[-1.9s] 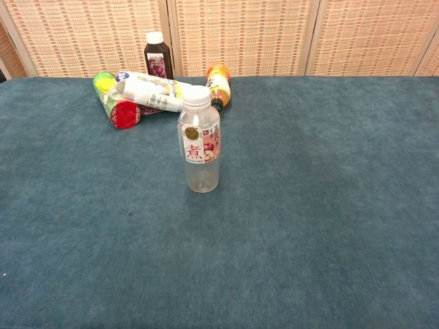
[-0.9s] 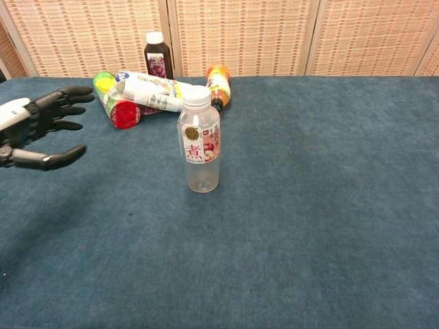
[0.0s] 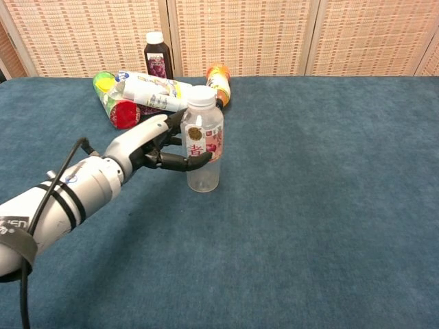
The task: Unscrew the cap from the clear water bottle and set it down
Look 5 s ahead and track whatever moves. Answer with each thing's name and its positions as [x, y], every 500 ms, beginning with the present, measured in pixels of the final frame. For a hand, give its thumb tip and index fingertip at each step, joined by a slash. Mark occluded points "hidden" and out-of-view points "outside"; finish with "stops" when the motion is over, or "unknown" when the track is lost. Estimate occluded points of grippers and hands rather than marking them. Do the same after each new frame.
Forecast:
clear plastic bottle with pink label: [202, 144] [215, 147] [223, 141] [231, 147] [239, 160] [241, 158] [240, 156] [241, 157] [241, 158] [244, 160] [249, 164]
white bottle cap: [202, 95] [226, 101] [227, 88] [235, 91] [249, 106] [249, 101] [248, 99] [250, 100] [252, 101] [250, 100] [246, 100]
left robot hand: [211, 155]/[196, 111] [225, 156]/[214, 114] [234, 150]/[220, 110] [242, 157]/[227, 116] [249, 170]/[237, 127] [251, 166]/[238, 125] [251, 163]/[237, 123] [251, 165]/[239, 124] [252, 166]/[239, 125] [255, 168]/[242, 126] [259, 170]/[244, 128]
right robot hand: outside outside outside [373, 110]/[326, 40] [277, 100]/[244, 64] [254, 113]/[225, 79] [258, 111]/[234, 84] [258, 112]/[238, 88] [260, 114]/[240, 91] [258, 111]/[236, 89] [265, 106]/[266, 78]

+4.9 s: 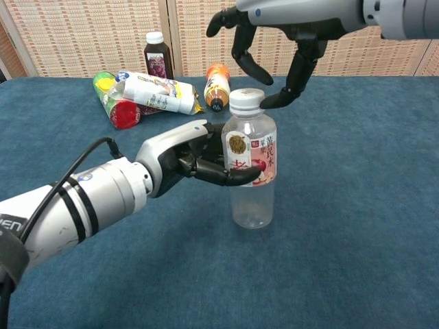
clear plastic bottle with pink label: [250, 164] [244, 161] [243, 161] [250, 165] [250, 164] [247, 164] [218, 146] [192, 137] stops
white bottle cap: [247, 100] [242, 101] [242, 103] [252, 107] [249, 106] [243, 102] [275, 84] [314, 103] [344, 147] [364, 165] [370, 166]
left robot hand: [261, 170]/[245, 129] [253, 169]/[240, 126] [251, 171]/[240, 125] [260, 177]/[249, 127] [260, 176]/[248, 126] [256, 176]/[246, 127] [225, 159]/[215, 114] [199, 148]/[189, 107] [195, 152]/[187, 107] [195, 150]/[187, 100] [181, 142]/[186, 84]
right robot hand: [261, 105]/[271, 83] [281, 110]/[246, 56] [288, 112]/[231, 50] [266, 109]/[241, 89] [262, 114]/[239, 96] [256, 107]/[235, 91] [286, 90]/[269, 74] [324, 109]/[309, 95] [337, 143]/[313, 116] [342, 154]/[309, 113] [357, 136]/[321, 83]

